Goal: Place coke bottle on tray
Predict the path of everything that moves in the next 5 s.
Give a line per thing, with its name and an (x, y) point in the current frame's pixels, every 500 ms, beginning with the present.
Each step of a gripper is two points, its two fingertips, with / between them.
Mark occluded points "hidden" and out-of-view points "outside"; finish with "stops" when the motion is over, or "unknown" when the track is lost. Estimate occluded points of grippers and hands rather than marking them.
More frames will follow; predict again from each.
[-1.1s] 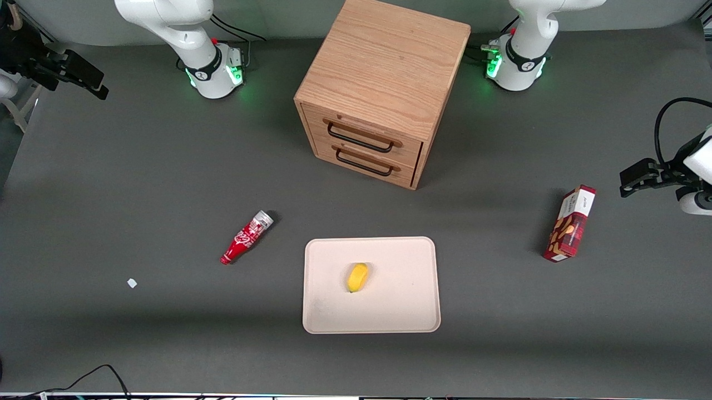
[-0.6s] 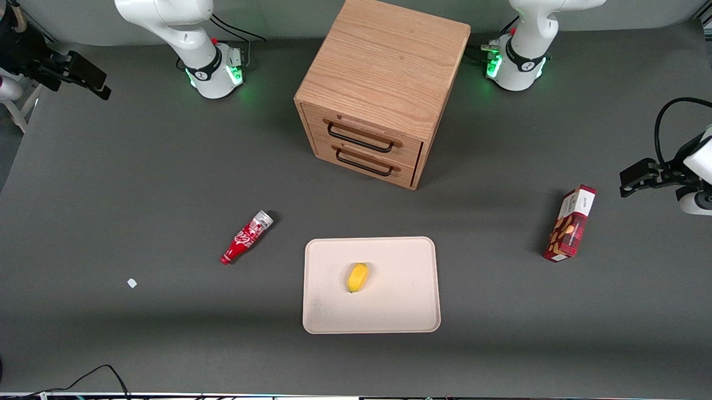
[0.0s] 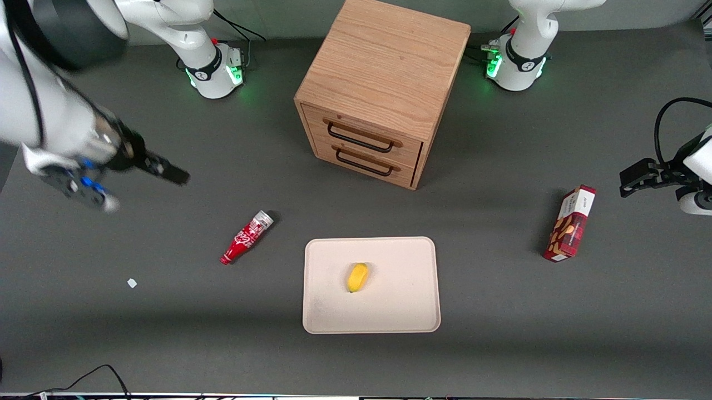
red coke bottle: (247, 237) (247, 237) (247, 237) (247, 237) (246, 237) (241, 235) (253, 238) (293, 256) (302, 265) (312, 274) (323, 277)
gripper: (154, 163)/(187, 181) (225, 209)/(247, 230) (236, 212)/(257, 232) (243, 218)/(262, 237) (249, 224)/(260, 235) (241, 222)/(255, 231) (235, 211)/(256, 217) (302, 251)/(320, 253) (307, 262)/(323, 265) (311, 265)/(328, 267) (301, 268)/(330, 272)

